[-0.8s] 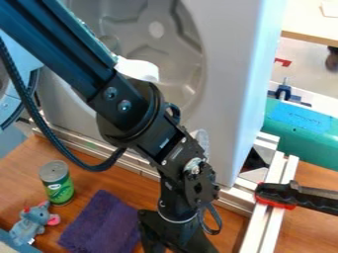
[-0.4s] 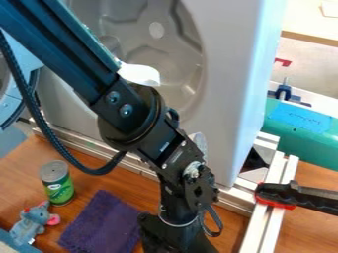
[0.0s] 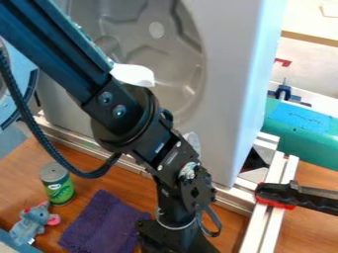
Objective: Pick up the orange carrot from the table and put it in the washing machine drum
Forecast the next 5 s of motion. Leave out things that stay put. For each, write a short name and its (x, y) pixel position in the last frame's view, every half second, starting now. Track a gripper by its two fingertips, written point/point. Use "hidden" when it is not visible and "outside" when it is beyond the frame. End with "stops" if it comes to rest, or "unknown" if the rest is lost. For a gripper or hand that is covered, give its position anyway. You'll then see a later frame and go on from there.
orange carrot: hidden hidden hidden hidden hidden hidden (143, 221) (123, 181) (120, 127) (123, 100) (133, 92)
black robot gripper: outside outside outside outside outside outside (125, 209)/(151, 220) (113, 185)/(139, 196) (109, 130)/(135, 140) (112, 101)/(137, 110) (122, 92)/(145, 100)

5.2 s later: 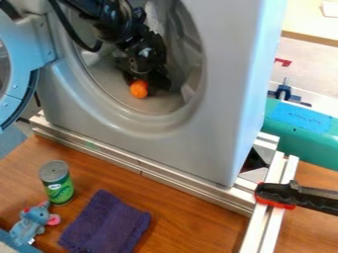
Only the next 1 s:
orange carrot: (139, 88) (144, 88) (147, 94)
black robot gripper: (130, 88)/(151, 96) (128, 93)/(154, 99) (112, 101)/(142, 107)

